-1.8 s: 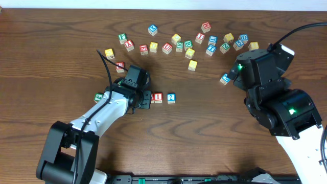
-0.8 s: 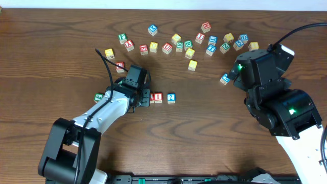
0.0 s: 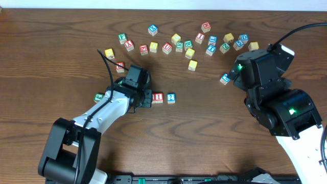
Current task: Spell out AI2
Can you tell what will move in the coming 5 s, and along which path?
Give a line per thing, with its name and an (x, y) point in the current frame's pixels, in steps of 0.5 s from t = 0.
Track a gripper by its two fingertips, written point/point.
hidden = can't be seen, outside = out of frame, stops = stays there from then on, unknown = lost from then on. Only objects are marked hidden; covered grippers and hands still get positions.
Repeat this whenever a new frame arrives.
robot's left gripper: (144, 98)/(145, 98) (147, 98)/(147, 98) (150, 98)/(151, 98) (143, 99)/(144, 99) (126, 95)/(126, 95) (111, 98)/(112, 98) stops
robot's right gripper: (242, 62)/(272, 78) (242, 62)/(272, 78) (242, 63)/(272, 79) (244, 63)/(275, 78) (264, 61)/(272, 65) (227, 64)/(227, 64) (200, 80)/(200, 80) (187, 93)/(187, 93) (179, 98)/(179, 98) (173, 104)/(173, 104) (174, 106)/(174, 106)

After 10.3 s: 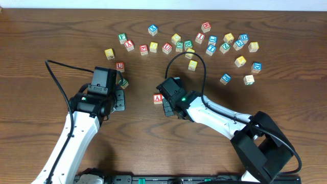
robot's right gripper: (173, 104)/(173, 104) (177, 108)/(177, 108) (182, 108)/(182, 108) (182, 99)/(182, 99) (181, 100)/(181, 100) (180, 100)/(180, 100) (178, 100)/(178, 100) (179, 101)/(179, 101) (187, 98)/(187, 98) (195, 88)/(195, 88) (213, 96)/(213, 96)

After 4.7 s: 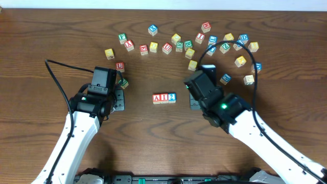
robot's left gripper: (111, 98)/(112, 98) (112, 98)/(112, 98) (99, 97)/(123, 96) (90, 93)/(117, 91) (90, 93)/(118, 91) (92, 93)/(119, 92) (92, 93)/(119, 91) (93, 96)/(121, 95) (89, 95)/(118, 94) (80, 105)/(111, 104) (89, 99)/(118, 104)
robot's right gripper: (203, 91)/(203, 91) (215, 92)/(219, 92) (235, 80)/(270, 85) (244, 83)/(281, 88) stops

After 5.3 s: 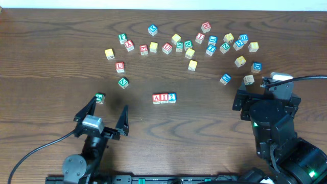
robot's left gripper: (96, 97)/(125, 104) (102, 103)/(128, 109) stops
robot's right gripper: (244, 83)/(281, 88) (244, 83)/(281, 88) (244, 83)/(281, 88) (244, 83)/(281, 88) (244, 83)/(281, 88) (244, 83)/(282, 88) (233, 83)/(268, 78) (225, 107)/(254, 99) (223, 110)/(251, 102) stops

